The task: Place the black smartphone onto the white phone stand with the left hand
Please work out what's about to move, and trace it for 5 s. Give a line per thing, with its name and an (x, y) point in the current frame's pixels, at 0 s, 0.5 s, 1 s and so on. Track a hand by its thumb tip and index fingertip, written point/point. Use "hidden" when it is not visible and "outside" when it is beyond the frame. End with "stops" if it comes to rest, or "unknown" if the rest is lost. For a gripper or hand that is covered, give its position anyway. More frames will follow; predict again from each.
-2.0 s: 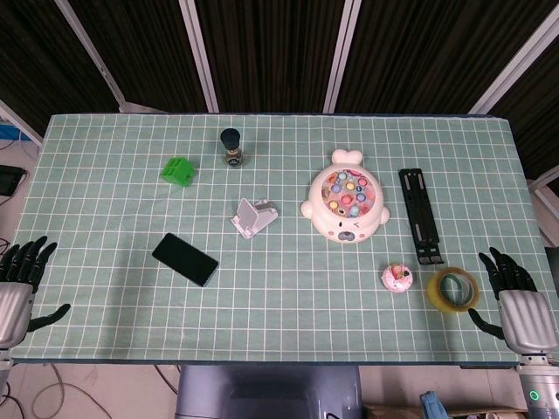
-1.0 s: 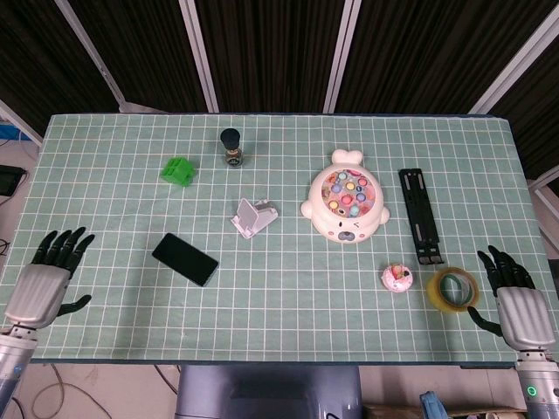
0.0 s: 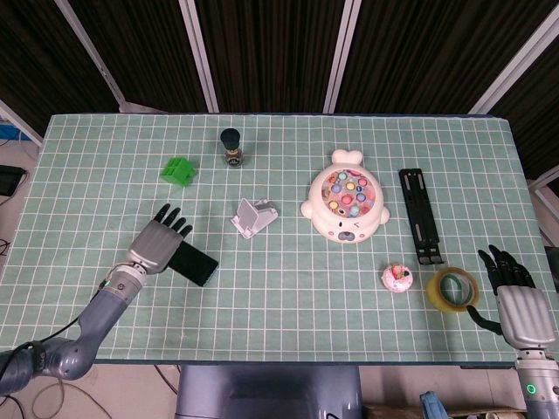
black smartphone: (185, 259) (185, 259) (185, 260) (185, 261) (188, 257) (199, 242) (224, 224) (238, 214) (239, 209) stops
left hand: (165, 265)/(191, 226) (172, 269)/(195, 236) (174, 272)/(196, 242) (176, 275)/(197, 242) (178, 272)/(199, 237) (195, 259)/(207, 223) (228, 243)/(224, 208) (245, 233)/(234, 200) (248, 228)/(234, 197) stops

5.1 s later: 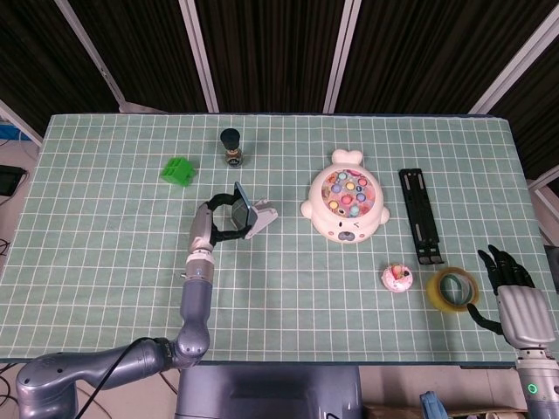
left hand: (250, 227)/(236, 197) (252, 228)/(238, 199) (253, 227)/(239, 198) (252, 225)/(237, 197) (252, 227)/(238, 199) (253, 228)/(239, 201) (255, 229)/(241, 202) (256, 231)/(243, 202) (255, 229)/(244, 201) (255, 231)/(241, 198) (256, 237)/(235, 194)

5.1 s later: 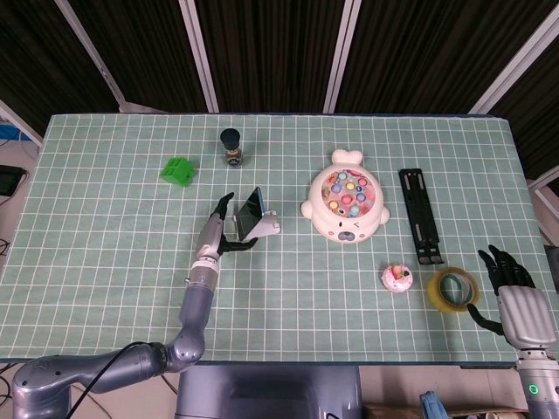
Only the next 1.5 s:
left hand: (257, 238)/(233, 193) (248, 246)/(224, 195) (205, 261)/(187, 203) (159, 278)/(148, 216)

